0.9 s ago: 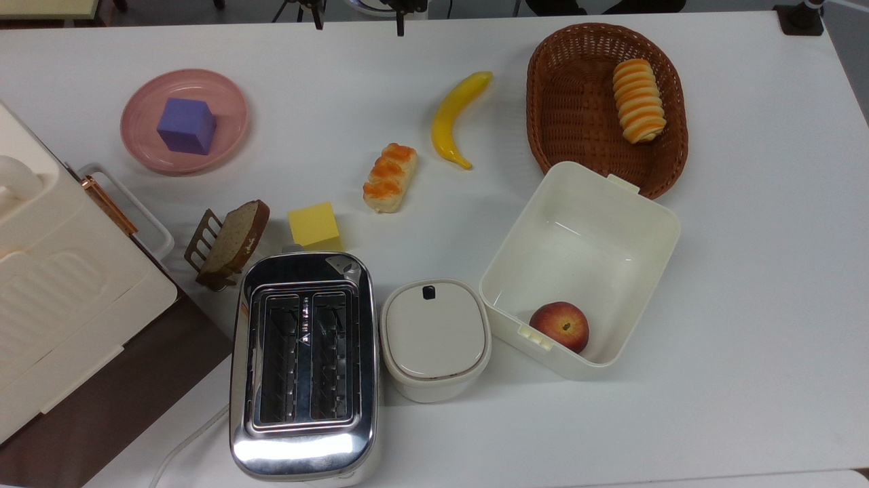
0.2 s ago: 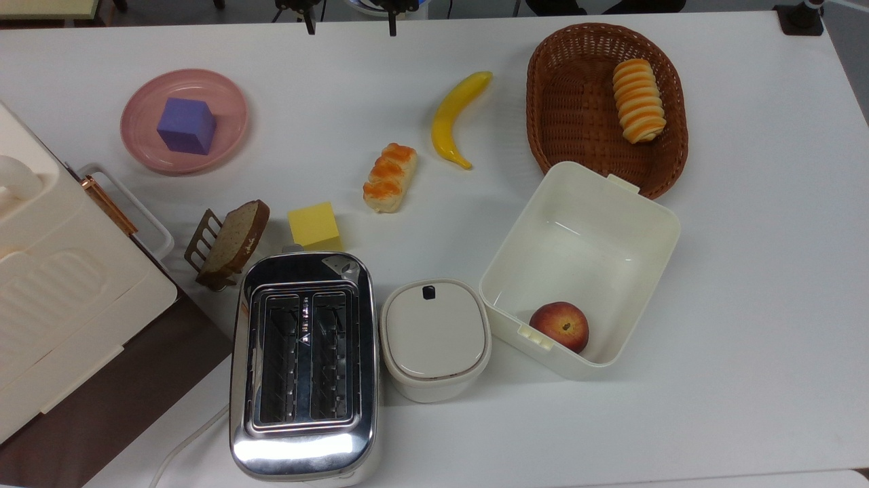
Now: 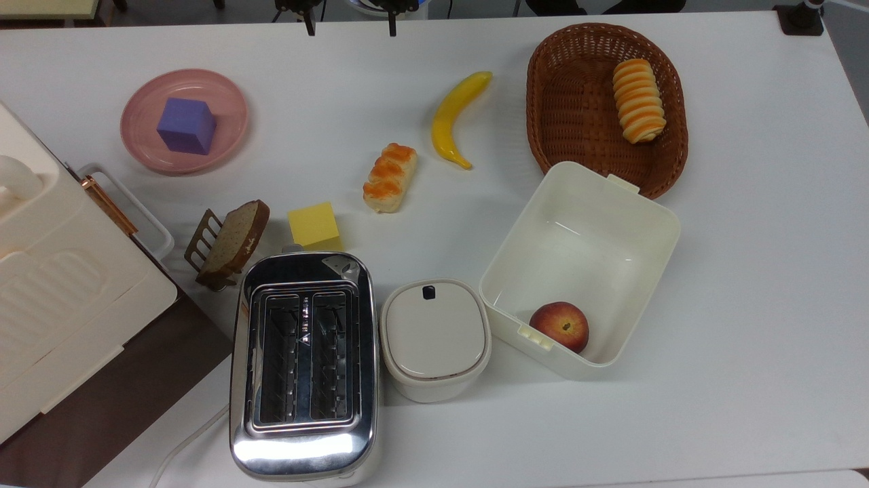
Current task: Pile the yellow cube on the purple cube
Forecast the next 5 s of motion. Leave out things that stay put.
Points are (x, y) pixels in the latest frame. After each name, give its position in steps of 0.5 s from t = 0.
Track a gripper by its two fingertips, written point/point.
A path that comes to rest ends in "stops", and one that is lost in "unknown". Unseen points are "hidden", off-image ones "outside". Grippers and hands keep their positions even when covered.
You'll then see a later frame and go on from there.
yellow cube: (315, 228) (315, 228) (315, 228) (315, 228) (315, 228) (316, 229) (318, 231) (320, 232) (322, 211) (276, 160) (198, 110)
brown bread slice: (234, 243) (234, 243) (234, 243) (234, 243) (230, 243) (219, 241) (213, 237) stops
slotted toast rack: (217, 251) (217, 251) (217, 251) (217, 251) (212, 252) (201, 253) stops
gripper: (315, 30)/(389, 30) (281, 88)/(351, 76) (276, 151)/(343, 138) (283, 202)/(345, 190) (289, 221)/(349, 209) (289, 228)/(348, 216) (289, 230)/(347, 218) (301, 231)/(337, 224) (303, 220)/(337, 214) (270, 151)/(308, 144) (156, 93)/(192, 85)

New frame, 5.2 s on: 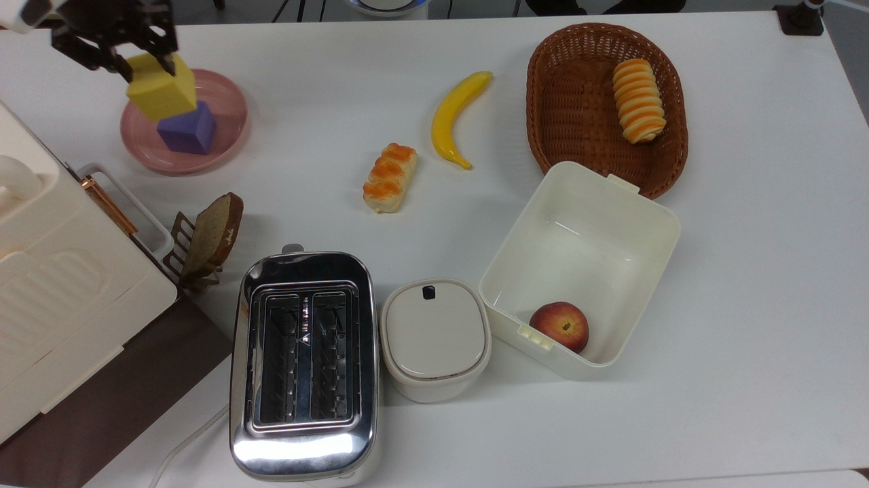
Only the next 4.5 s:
yellow cube: (162, 87) (155, 83) (168, 96) (165, 94) (167, 97) stops
gripper: (138, 80)/(172, 72) (134, 76)/(166, 69) (148, 91)/(179, 84) (145, 88)/(176, 82) (146, 91)/(178, 85) (133, 92)/(194, 82) (130, 80)/(193, 71) (172, 39)/(242, 40) (278, 20)/(351, 25) (322, 22)/(395, 23)

